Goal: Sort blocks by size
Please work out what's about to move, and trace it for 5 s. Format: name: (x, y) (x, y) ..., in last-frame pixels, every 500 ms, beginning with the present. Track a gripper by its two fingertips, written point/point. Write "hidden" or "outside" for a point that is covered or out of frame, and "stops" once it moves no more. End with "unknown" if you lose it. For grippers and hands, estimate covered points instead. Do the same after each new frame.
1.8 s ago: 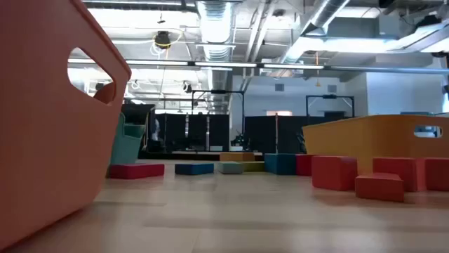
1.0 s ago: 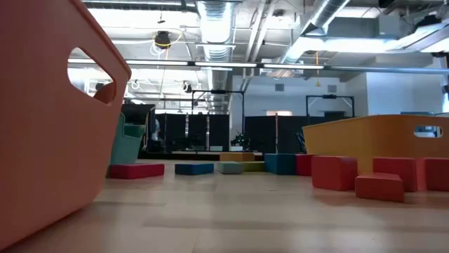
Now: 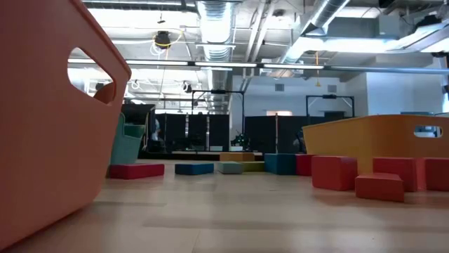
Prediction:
robot's left gripper: (82, 21)/(82, 21) (82, 21)/(82, 21) (82, 21)/(82, 21) (82, 21)/(82, 21) (82, 21)/(82, 21) (82, 21)/(82, 21) (82, 21)/(82, 21) (83, 19)/(83, 19) outside outside (123, 11)/(123, 11)

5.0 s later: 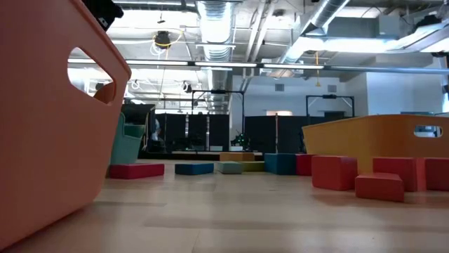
flat dark blue block: (194, 169) (194, 169) (194, 169) (194, 169) (195, 169) (196, 168) (198, 167) (189, 167) (181, 168) stops
flat pale teal block: (229, 167) (229, 167) (229, 167) (229, 167) (230, 167) (234, 167) (238, 167) stops
robot's left gripper: (123, 11)/(123, 11) (119, 23)/(119, 23) (137, 71)/(134, 69) (177, 114)/(165, 115) (192, 152)/(190, 153) (202, 163)/(209, 162) (196, 168)/(198, 172) (197, 137)/(195, 139) (183, 157)/(185, 162) (180, 170)/(181, 176) (180, 150)/(179, 152)
robot's right gripper: outside outside outside (311, 11)/(308, 22) (334, 19)/(329, 30) (344, 25)/(338, 37) (350, 22)/(342, 34) (348, 20)/(340, 32) stops

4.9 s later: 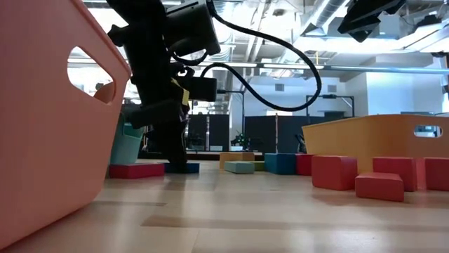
flat pale teal block: (239, 167) (239, 167) (239, 167) (239, 167) (239, 167) (239, 167) (239, 167) (219, 167) (188, 167) stops
flat olive green block: (251, 167) (251, 167) (251, 167) (251, 167) (251, 167) (251, 167) (251, 167) (256, 164) (260, 162) (264, 162) (263, 160)
small orange cube: (229, 161) (229, 161) (229, 161) (229, 161) (229, 161) (229, 161) (229, 161) (222, 161) (217, 161) stops
robot's left gripper: (180, 162)/(179, 166) (158, 80)/(156, 76) (88, 105)/(84, 105) (88, 114)/(81, 115) (165, 75)/(159, 71) (224, 92)/(222, 89) (249, 139)/(249, 139) (247, 164)/(248, 166) (253, 165)/(254, 166) (261, 160)/(267, 162) (256, 161)/(257, 162)

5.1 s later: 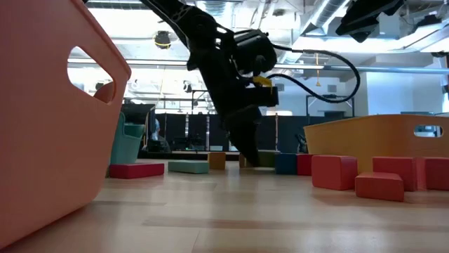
flat olive green block: (262, 159) (194, 103) (139, 88) (116, 116) hidden hidden hidden hidden hidden hidden hidden
robot's left gripper: (254, 157)/(255, 158) (195, 91)/(194, 91) (118, 90)/(117, 89) (97, 125)/(95, 125) (98, 125)/(96, 125) (99, 125)/(96, 125) (102, 124)/(97, 125) (116, 112)/(112, 111) (142, 82)/(135, 77) (143, 76)/(133, 70) (138, 88)/(128, 84)
robot's right gripper: (344, 22)/(337, 33) (344, 22)/(337, 34) (344, 22)/(337, 33) (335, 12)/(329, 24) (327, 34)/(321, 44) (328, 37)/(322, 46) (313, 35)/(308, 45) (280, 61)/(277, 67) (278, 57)/(276, 63) (268, 55)/(267, 60) (248, 79)/(248, 85)

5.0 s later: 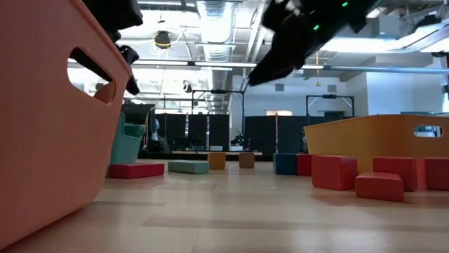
small orange cube: (217, 161) (217, 161) (217, 161) (217, 161) (218, 161) (222, 141) (255, 105) (307, 109) (328, 121) (330, 99) (351, 120)
yellow plastic basket: (382, 145) (382, 145) (382, 145) (382, 145) (382, 145) (382, 145) (382, 145) (382, 145) (368, 145) (359, 148) (359, 148)
robot's left gripper: (138, 88)/(128, 84) (132, 72)/(124, 69) (131, 76)/(122, 74) (140, 80)/(131, 78) (141, 81)/(133, 79) (140, 82)/(132, 80) (135, 86)/(125, 85) (132, 94)/(120, 94) (144, 102)/(136, 103) (149, 97)/(143, 98) (149, 97)/(143, 98)
robot's right gripper: (248, 79)/(248, 85) (221, 114)/(223, 113) (219, 142)/(221, 139) (210, 145)/(212, 144) (208, 161)/(209, 159) (219, 160)/(219, 160) (243, 92)/(242, 96) (309, 108)/(305, 110) (330, 135)/(327, 134) (326, 108)/(324, 110) (350, 133)/(349, 130)

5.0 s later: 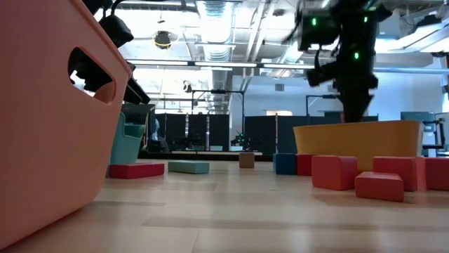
dark blue cube: (287, 164) (287, 164) (287, 164) (287, 164) (287, 164) (287, 164) (284, 164) (266, 164) (253, 164) stops
crimson cube: (308, 164) (308, 164) (308, 164) (308, 164) (308, 164) (308, 164) (305, 164) (287, 164) (274, 164) stops
small peach orange cube: hidden hidden hidden hidden hidden hidden hidden hidden (310, 118) (343, 101) (361, 122)
light blue cube: (282, 162) (282, 162) (282, 162) (282, 162) (282, 162) (282, 162) (279, 162) (262, 162) (249, 162) stops
robot's right gripper: (350, 133)/(349, 130) (350, 131)/(350, 128) (305, 88)/(304, 94) (268, 111)/(267, 113) (307, 133)/(294, 133) (330, 151)/(318, 147) (322, 159)/(315, 155) (322, 179)/(314, 173) (307, 120)/(303, 119) (345, 112)/(343, 108) (361, 130)/(359, 125)

